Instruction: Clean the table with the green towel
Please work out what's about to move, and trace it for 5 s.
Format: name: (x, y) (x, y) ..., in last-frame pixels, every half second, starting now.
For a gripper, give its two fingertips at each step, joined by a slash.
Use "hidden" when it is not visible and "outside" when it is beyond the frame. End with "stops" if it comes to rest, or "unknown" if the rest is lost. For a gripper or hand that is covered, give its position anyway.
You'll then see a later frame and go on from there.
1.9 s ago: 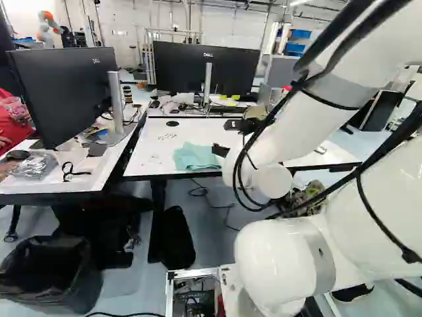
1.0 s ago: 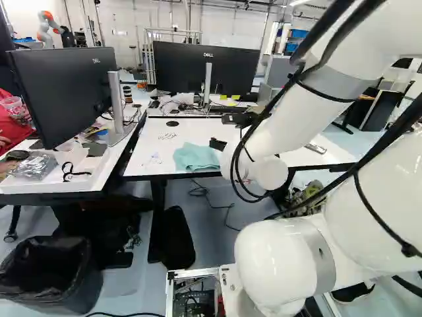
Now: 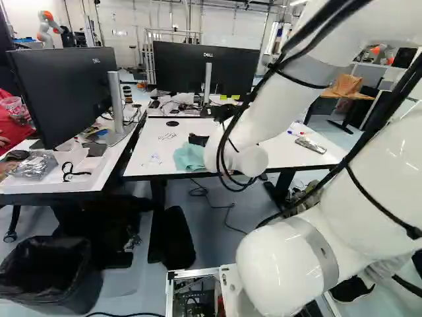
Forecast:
green towel: (196, 157) (196, 157) (196, 157) (196, 157) (196, 156) (196, 155) (196, 151) (192, 144) (183, 140) (171, 137) (162, 143)
robot's right gripper: (193, 135)/(220, 132) (186, 142)/(213, 138) (183, 154)/(209, 150) (185, 160)/(210, 156) (190, 159)/(204, 157) (194, 158)/(200, 157) (194, 151)/(200, 150) (193, 144)/(199, 143) (183, 135)/(189, 134) (171, 135)/(177, 134) (159, 136)/(165, 135)

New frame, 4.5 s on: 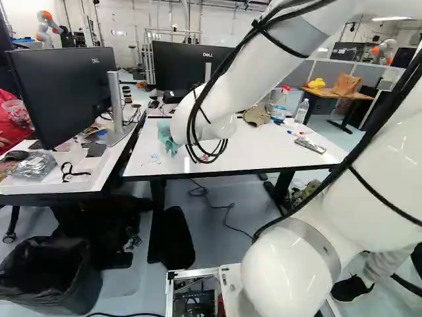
green towel: (171, 137) (162, 143) (153, 149) (152, 159) (153, 165) (154, 168) (155, 166) (158, 163) (160, 156) (153, 154) (144, 160)
robot's right gripper: (171, 135)/(177, 134) (159, 136)/(165, 135) (150, 145)/(156, 144) (149, 158)/(155, 156) (153, 167)/(160, 164) (153, 167)/(160, 164) (154, 168)/(160, 166) (160, 163)/(166, 161) (160, 156)/(166, 155) (152, 155)/(158, 153) (143, 161)/(149, 159)

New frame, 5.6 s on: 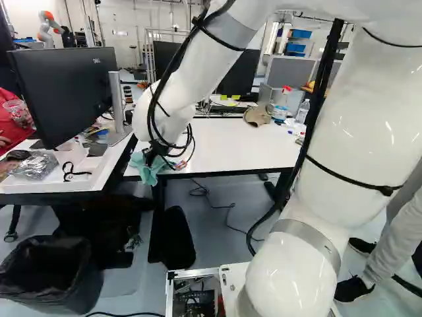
green towel: (148, 166) (156, 159) (153, 156) (149, 154) (144, 156) (139, 165) (141, 170) (151, 171) (161, 166) (171, 158) (182, 148)
robot's right gripper: (149, 167)/(155, 164) (157, 160)/(163, 158) (158, 153)/(164, 152) (152, 152)/(157, 150) (142, 158)/(148, 156) (138, 165)/(145, 163) (141, 172)/(147, 169) (154, 171)/(160, 168) (159, 167)/(165, 165) (169, 155)/(175, 153) (180, 147)/(186, 146)

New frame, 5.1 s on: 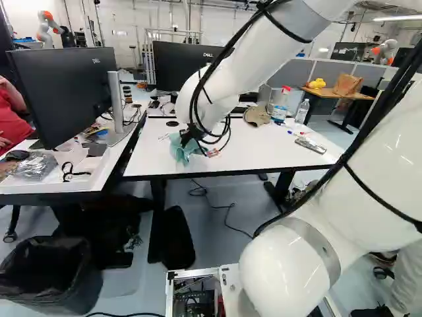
green towel: (185, 147) (190, 145) (193, 141) (191, 133) (188, 127) (182, 122) (175, 120) (172, 120) (173, 126) (173, 129) (173, 131)
robot's right gripper: (183, 146)/(189, 145) (191, 144)/(197, 143) (191, 144)/(197, 143) (190, 133)/(196, 132) (187, 126)/(192, 126) (181, 122)/(186, 122) (174, 119)/(179, 118) (171, 119)/(176, 118) (172, 125)/(176, 125) (172, 128)/(176, 128) (172, 130)/(177, 129)

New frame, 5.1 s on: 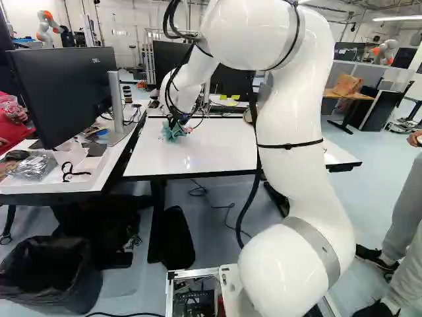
green towel: (173, 131) (175, 133) (175, 135) (176, 134) (171, 131) (164, 133) (162, 137) (167, 137) (176, 134) (176, 130) (170, 130)
robot's right gripper: (172, 130)/(177, 130) (173, 134)/(178, 134) (173, 136)/(178, 135) (175, 134)/(180, 134) (170, 131)/(174, 131) (162, 134)/(167, 133) (158, 138)/(163, 137) (166, 138)/(171, 138) (175, 135)/(179, 134) (175, 131)/(180, 130) (168, 130)/(173, 129)

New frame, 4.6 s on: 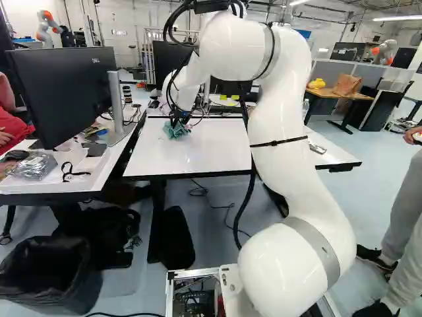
green towel: (176, 129) (168, 130) (160, 133) (156, 136) (161, 139) (170, 140) (175, 136) (181, 134) (189, 136) (193, 137) (190, 129)
robot's right gripper: (174, 130)/(179, 130) (166, 130)/(171, 130) (159, 133)/(164, 133) (154, 138)/(159, 137) (158, 141)/(164, 140) (168, 141)/(173, 140) (174, 136)/(179, 135) (177, 133)/(182, 132) (187, 136)/(192, 135) (190, 136)/(195, 136) (190, 131)/(195, 131)

